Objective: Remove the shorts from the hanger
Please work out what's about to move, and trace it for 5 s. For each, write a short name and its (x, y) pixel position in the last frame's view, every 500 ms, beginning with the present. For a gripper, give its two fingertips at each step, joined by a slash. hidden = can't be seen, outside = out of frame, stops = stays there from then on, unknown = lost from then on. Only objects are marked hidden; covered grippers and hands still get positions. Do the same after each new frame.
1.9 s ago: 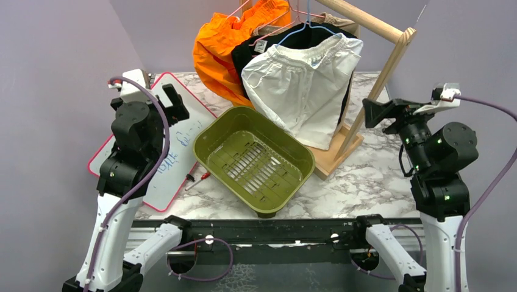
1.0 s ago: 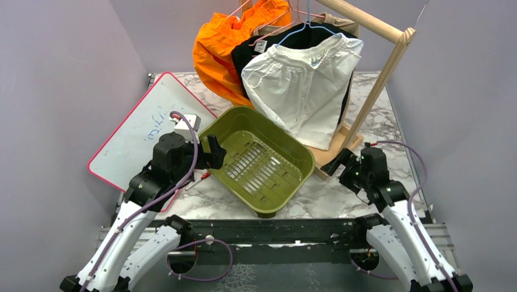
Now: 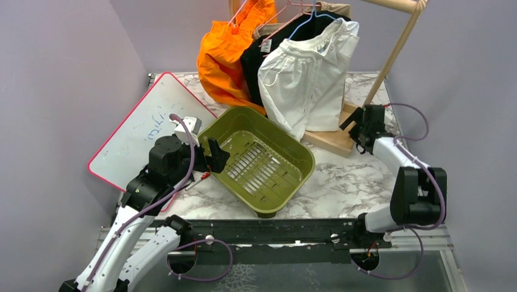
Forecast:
wooden clothes rack: (329, 66) (328, 64) (327, 62) (324, 59) (320, 56) (317, 53) stops
red-framed whiteboard: (156, 142) (156, 142) (156, 142) (156, 142) (156, 142) (156, 142) (156, 142) (156, 142) (153, 137) (149, 129) (146, 122)
robot's left gripper: (207, 149)/(230, 154) (208, 150)/(230, 155) (207, 149)/(230, 153) (196, 155)/(219, 153) (198, 161)/(221, 156) (179, 152)/(204, 143) (174, 134)/(195, 123) (172, 154)/(192, 140) (173, 166)/(191, 149) (172, 154)/(189, 139) (189, 137)/(204, 124)
robot's right gripper: (344, 126)/(361, 141) (355, 119)/(370, 134) (333, 142)/(342, 157) (336, 114)/(344, 129) (336, 114)/(347, 127) (329, 135)/(340, 141) (327, 142)/(338, 149) (327, 144)/(339, 152) stops

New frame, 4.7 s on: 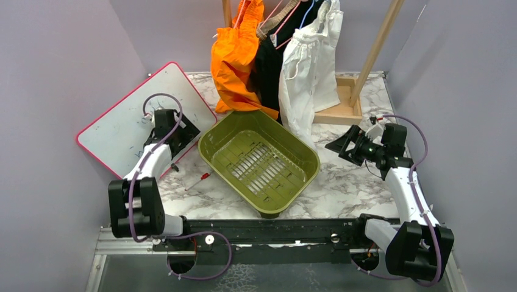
red-framed whiteboard: (147, 126) (146, 119) (145, 114) stops
green plastic basket: (259, 162) (259, 162) (259, 162) (259, 162) (261, 163) (269, 167) (275, 169) (277, 167) (291, 150) (314, 154) (338, 159)
robot's left gripper: (181, 145)/(197, 131) (190, 126)/(204, 113) (191, 113)/(205, 101) (186, 114)/(204, 105) (212, 133)/(228, 129) (223, 142)/(240, 141) (222, 150)/(240, 148) (222, 146)/(240, 145) (239, 152)/(254, 155) (246, 155)/(265, 158) (264, 150)/(282, 153)
robot's right gripper: (327, 146)/(339, 154) (327, 146)/(339, 154) (327, 145)/(338, 154) (328, 147)/(339, 156) (327, 157)/(337, 167) (327, 163)/(338, 175) (326, 161)/(336, 176) (322, 177)/(330, 193) (332, 137)/(343, 154) (358, 120)/(376, 136) (355, 119)/(375, 131)

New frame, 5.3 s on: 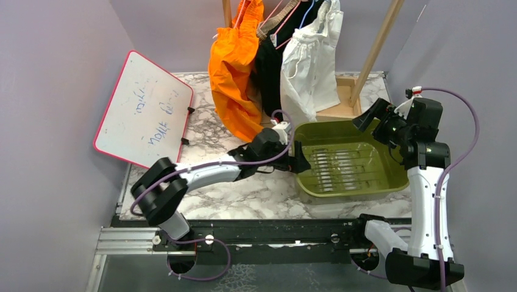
blue wire hanger: (313, 15) (313, 15) (313, 15) (313, 15) (313, 15) (313, 15) (313, 15) (313, 15) (313, 15) (318, 14) (324, 13)
green plastic basket: (352, 161) (374, 167) (387, 171) stops
red-capped marker: hidden hidden (198, 181) hidden hidden hidden hidden (189, 188) stops
robot's left gripper: (294, 163)/(311, 166) (325, 160)/(341, 163) (318, 162)/(334, 167) (284, 155)/(303, 162) (222, 168)/(243, 165) (205, 171)/(223, 159) (189, 171)/(207, 157) (189, 148)/(211, 141) stops
robot's right gripper: (353, 121)/(373, 132) (351, 123)/(371, 134) (346, 124)/(364, 134) (346, 140)/(365, 153) (342, 131)/(360, 141) (341, 115)/(357, 122) (321, 112)/(335, 115) (295, 70)/(314, 74) (291, 45)/(310, 51) (297, 44)/(304, 47) (307, 41)/(308, 42)

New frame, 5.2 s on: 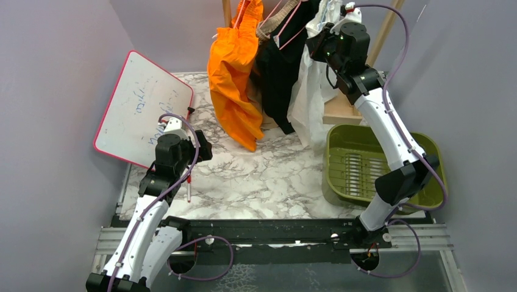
white shorts: (317, 77) (318, 81) (313, 98) (303, 127) (289, 144) (268, 168) (254, 197) (254, 205) (254, 207) (254, 207) (250, 191)
blue wire hanger: (326, 12) (329, 23) (321, 56) (299, 97) (274, 125) (256, 127) (237, 147) (232, 158) (233, 159) (234, 160) (219, 143)
robot's left gripper: (186, 147)/(210, 144) (186, 147)/(209, 144) (185, 147)/(209, 143) (184, 146)/(207, 142) (178, 143)/(202, 140) (159, 126)/(186, 122) (179, 128)/(205, 131) (216, 145)/(232, 153) (229, 141)/(237, 145) (242, 143)/(242, 143) (219, 120)/(220, 120)
robot's right gripper: (308, 41)/(309, 41) (315, 42)/(316, 42) (311, 92)/(312, 92) (302, 149)/(302, 148) (297, 166)/(297, 166) (299, 164)/(298, 163) (265, 174)/(265, 174) (264, 183)/(264, 183) (265, 184)/(265, 184) (266, 186)/(266, 185) (265, 155)/(275, 145)

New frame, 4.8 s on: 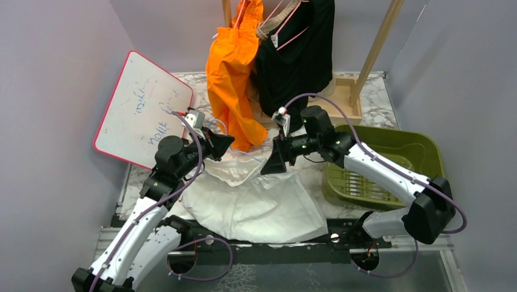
white shorts: (252, 202) (246, 169) (249, 192) stops
blue wire hanger: (229, 153) (196, 123) (214, 159) (214, 159) (214, 158) (214, 160) (215, 160) (216, 160) (215, 161) (219, 159) (224, 159)
robot's left gripper: (233, 136)/(233, 136) (203, 105)/(204, 105) (218, 144)/(218, 144) (217, 144)/(217, 144) (216, 143)/(216, 143) (217, 145)/(217, 145) (216, 146)/(216, 146) (216, 145)/(216, 145) (214, 146)/(214, 147) (208, 144)/(208, 144) (214, 141)/(214, 141)
robot's right gripper: (261, 172)/(267, 164) (286, 143)/(299, 130) (266, 172)/(277, 168) (249, 162)/(267, 160) (252, 160)/(253, 160) (254, 166)/(255, 166) (255, 165)/(256, 165) (264, 164)/(265, 164) (267, 165)/(267, 165) (278, 161)/(278, 161) (270, 168)/(281, 164)

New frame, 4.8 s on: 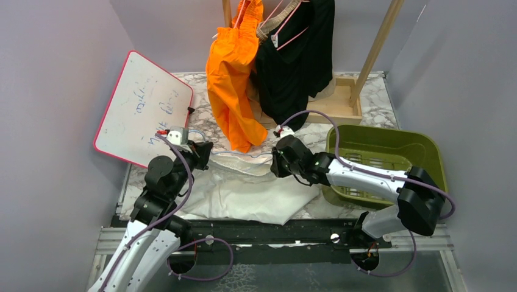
blue wire hanger: (222, 158) (226, 161) (228, 164) (230, 165) (240, 165) (258, 157) (294, 139) (332, 121) (343, 87) (352, 52) (357, 27)
robot's left gripper: (211, 141)/(211, 141) (217, 143)/(217, 143) (222, 145)/(222, 145) (212, 142)/(226, 148) (208, 147)/(230, 154) (203, 145)/(225, 152) (191, 146)/(216, 149) stops
robot's right gripper: (272, 168)/(274, 167) (269, 170)/(281, 158) (261, 179)/(263, 166) (265, 176)/(265, 176) (278, 186)/(278, 186) (294, 183)/(295, 183) (319, 176)/(319, 176) (343, 160)/(344, 160) (333, 123)/(333, 123) (344, 91)/(345, 91) (354, 73)/(355, 73)

